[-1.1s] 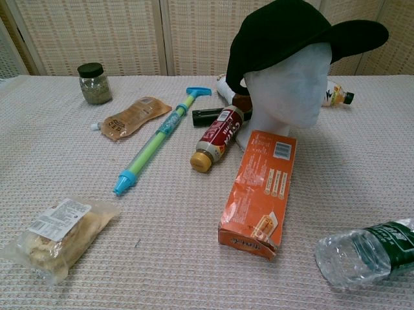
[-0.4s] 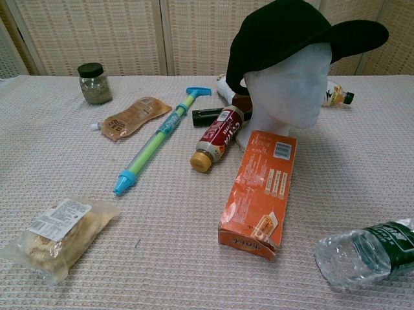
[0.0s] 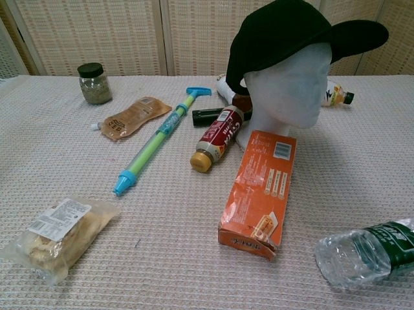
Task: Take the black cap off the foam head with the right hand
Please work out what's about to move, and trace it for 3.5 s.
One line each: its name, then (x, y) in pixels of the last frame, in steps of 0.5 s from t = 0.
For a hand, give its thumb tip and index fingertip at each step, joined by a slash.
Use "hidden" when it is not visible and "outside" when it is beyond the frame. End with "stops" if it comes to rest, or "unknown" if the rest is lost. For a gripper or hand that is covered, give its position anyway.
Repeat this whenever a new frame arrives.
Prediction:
black baseball cap: (294, 37) (294, 37) (295, 37) (299, 33) (310, 23) (336, 28) (372, 65) (386, 113)
right black robot hand: outside outside (343, 59)/(326, 22) (338, 35)/(319, 18) (346, 5)/(327, 0) outside outside outside

